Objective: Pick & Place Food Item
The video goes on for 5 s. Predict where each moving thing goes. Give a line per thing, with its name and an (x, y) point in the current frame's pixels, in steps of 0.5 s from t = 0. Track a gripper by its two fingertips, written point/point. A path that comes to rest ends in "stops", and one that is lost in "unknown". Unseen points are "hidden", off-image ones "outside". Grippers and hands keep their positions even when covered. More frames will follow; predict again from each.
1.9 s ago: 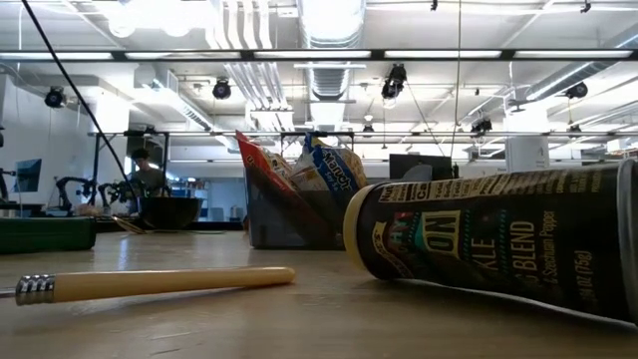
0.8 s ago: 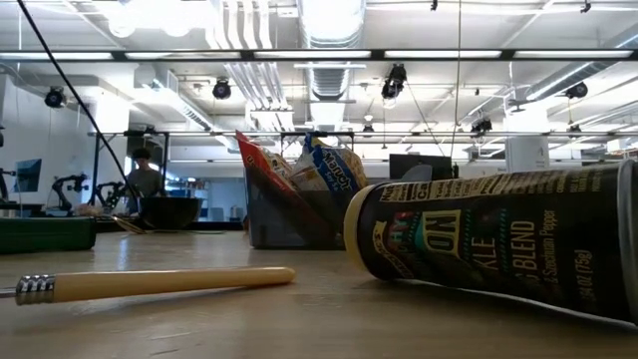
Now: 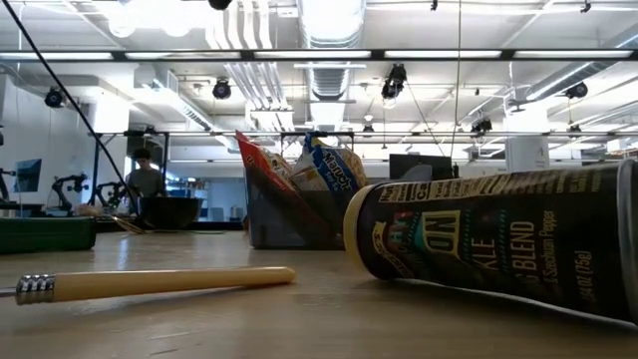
robot's right gripper: outside outside outside outside outside outside outside/(295, 5) outside/(297, 7) (318, 4)/(331, 49) outside/(348, 52) outside/(326, 13)

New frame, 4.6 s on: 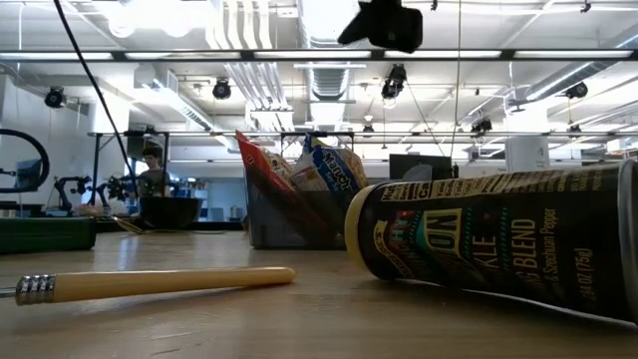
robot's right gripper: outside/(342, 40) outside/(323, 10) outside/(316, 5) outside/(317, 0) stops

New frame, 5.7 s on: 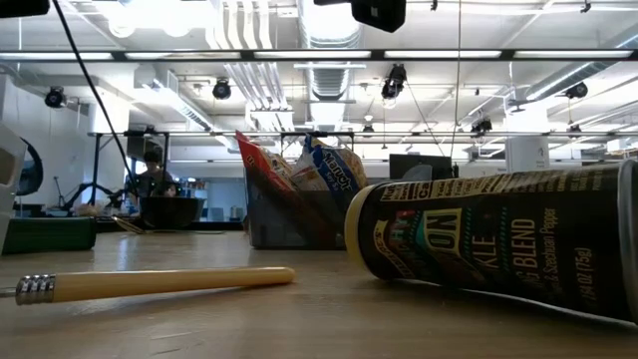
robot's left gripper: outside outside outside outside outside outside outside outside outside (54, 5)/outside (54, 7)/outside
robot's right gripper: outside/(318, 0) outside/(321, 4) outside outside outside outside outside outside/(243, 47) (386, 92)/(384, 131) (531, 191)/(513, 196) (509, 228)/(492, 234)

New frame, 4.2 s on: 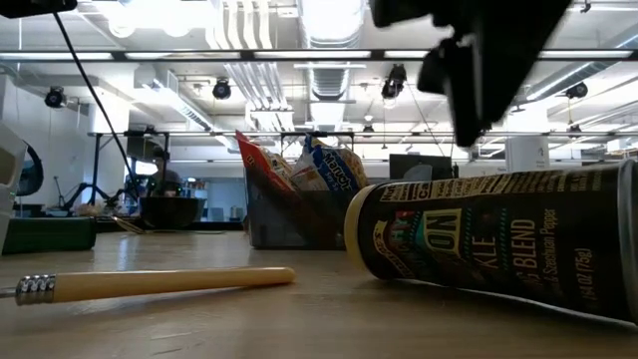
spoon with gray handle: hidden hidden hidden hidden hidden (506, 158) (550, 54) (630, 8) hidden hidden hidden
robot's left gripper: (54, 3)/outside (55, 6)/outside (55, 7)/outside (53, 16)/outside (51, 25)/outside (52, 29)/outside (57, 29)/outside (71, 30)/outside (71, 20)/outside stops
robot's right gripper: (490, 130)/(469, 151) (525, 211)/(509, 215) (483, 230)/(468, 231) (489, 258)/(475, 255) (485, 260)/(484, 260) (463, 208)/(463, 209) (520, 37)/(521, 41) outside outside outside outside

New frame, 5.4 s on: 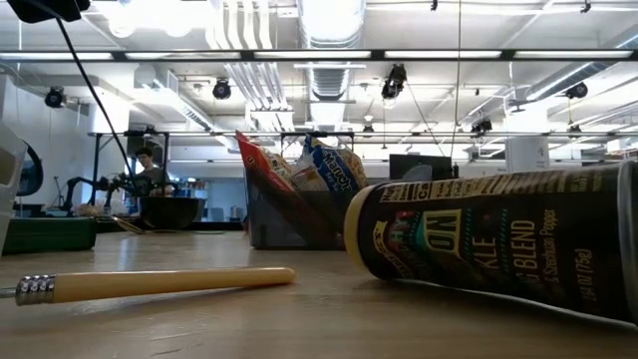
robot's left gripper: (74, 18)/outside (80, 20)/outside (111, 19)/outside (223, 4)/outside outside (215, 14)/outside (216, 32)/(215, 5) stops
robot's right gripper: outside outside outside outside/(543, 2) (445, 65)/(469, 78) (440, 159)/(460, 162) (451, 195)/(470, 198) (466, 219)/(485, 220) (464, 198)/(483, 201) (475, 139)/(483, 143) (444, 138)/(445, 139)

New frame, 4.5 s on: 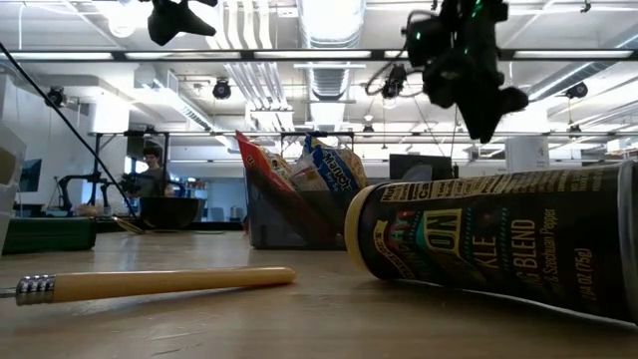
black seasoning bottle with yellow lid: (500, 238) (500, 238) (500, 238) (500, 238) (500, 238) (501, 238) (502, 237) (502, 235) (411, 103) (346, 32) (316, 23)
robot's left gripper: (215, 35)/(215, 6) (214, 36)/(213, 8) (213, 36)/(212, 9) (207, 41)/(206, 10) (191, 55)/(187, 24) (187, 59)/(182, 29) (184, 61)/(179, 31) (183, 60)/(179, 30) (182, 60)/(191, 23) (227, 42)/outside (246, 40)/outside
robot's right gripper: (475, 139)/(483, 143) (444, 138)/(445, 139) (443, 98)/(444, 99) (431, 21)/(454, 73) (420, 67)/(460, 126) (474, 124)/(520, 163) (518, 280)/(547, 273) (533, 320)/(547, 302) (430, 119)/(453, 146) (324, 41)/(353, 72) (282, 37)/(310, 68)

